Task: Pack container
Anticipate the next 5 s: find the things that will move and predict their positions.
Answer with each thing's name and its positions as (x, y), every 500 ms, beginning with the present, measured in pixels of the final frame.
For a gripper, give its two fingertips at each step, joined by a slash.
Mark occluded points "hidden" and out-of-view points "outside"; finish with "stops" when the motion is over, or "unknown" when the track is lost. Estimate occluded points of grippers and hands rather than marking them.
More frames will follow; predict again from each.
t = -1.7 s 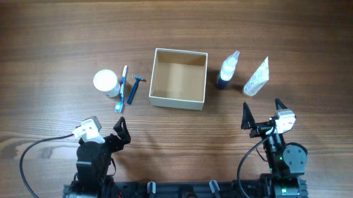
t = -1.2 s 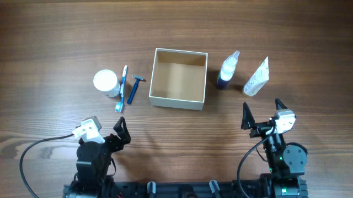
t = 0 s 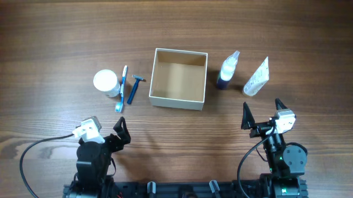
robot's right gripper: (246, 104)/(276, 99) (239, 109)/(265, 103) (254, 85)/(286, 80) (233, 63)/(259, 60) (220, 65)/(247, 65) (221, 64)/(246, 67) (221, 64)/(243, 68) (221, 65)/(240, 68) (223, 65)/(238, 68) stops

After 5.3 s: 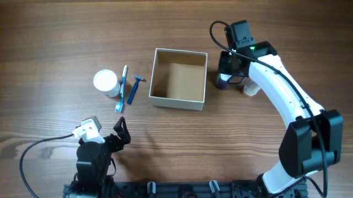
clear spray bottle with dark blue liquid: (228, 70) (231, 77) (215, 59) (194, 68) stops
white squeeze tube: (257, 78) (257, 78) (257, 78) (257, 78) (257, 78) (257, 78) (258, 78) (260, 78) (253, 74) (217, 73) (198, 76)
robot's right gripper: (224, 66)/(235, 68) (228, 70)/(239, 71) (200, 56)/(212, 54) (182, 62)/(193, 60) (187, 58)/(205, 58) (197, 50)/(222, 50) (259, 63)/(285, 70) (264, 72)/(265, 72) (266, 68)/(268, 69) (214, 73)/(215, 73) (201, 73)/(202, 72)

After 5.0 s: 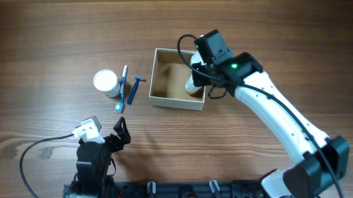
white squeeze tube: (198, 76) (190, 78) stops
round white jar: (107, 83) (107, 83) (107, 83) (107, 83) (107, 83) (107, 83) (107, 83) (107, 83) (113, 78) (124, 64) (161, 60)
robot's left gripper: (97, 127)/(122, 119) (97, 127)/(122, 119) (97, 127)/(122, 119) (95, 120)/(120, 112) (91, 109)/(118, 100) (89, 69)/(118, 61) (86, 81)/(113, 73) (94, 83)/(118, 76) (97, 82)/(116, 77) (100, 62)/(122, 57) (151, 53)/(173, 57)
robot's right gripper: (201, 73)/(202, 72) (193, 71)/(210, 69) (253, 65)/(286, 73) (264, 63)/(293, 76) stops

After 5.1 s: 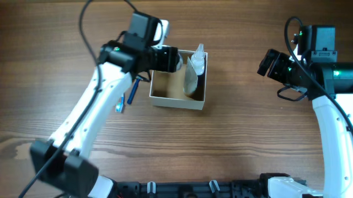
round white jar: (170, 60) (173, 70) stops
blue and white toothbrush: (122, 89) (122, 89) (122, 89) (122, 89) (122, 89) (122, 89) (127, 83) (139, 68) (159, 69) (161, 75) (161, 76)
robot's left gripper: (156, 54)/(178, 59) (162, 64)/(183, 69) (159, 63)/(184, 69) (105, 65)/(134, 64) (113, 88)/(130, 87) (116, 86)/(128, 85) (121, 88)/(121, 88) (128, 69)/(128, 69) (164, 60)/(165, 60) (155, 69)/(166, 72) (126, 69)/(144, 70)

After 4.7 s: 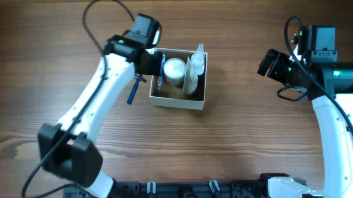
blue razor: (135, 89) (135, 89) (135, 90) (131, 85) (139, 82) (156, 85) (166, 86) stops
robot's left gripper: (145, 65)/(159, 67) (121, 78)/(139, 78) (131, 91)/(139, 92) (131, 95)/(131, 95) (150, 64)/(151, 64) (159, 72)/(163, 73) (126, 61)/(151, 62) (106, 65)/(141, 66) (104, 65)/(139, 67) (94, 109)/(124, 108) (101, 120)/(129, 120)

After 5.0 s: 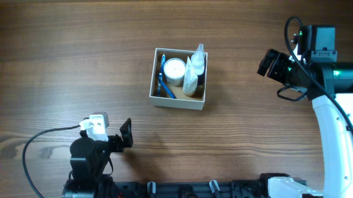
robot's right gripper: (262, 64)/(291, 77) (262, 64)/(291, 77) (262, 64)/(291, 77) (263, 64)/(292, 77) (279, 64)/(317, 66) (263, 98)/(297, 96) (252, 117)/(282, 115) (248, 120)/(277, 118) stops

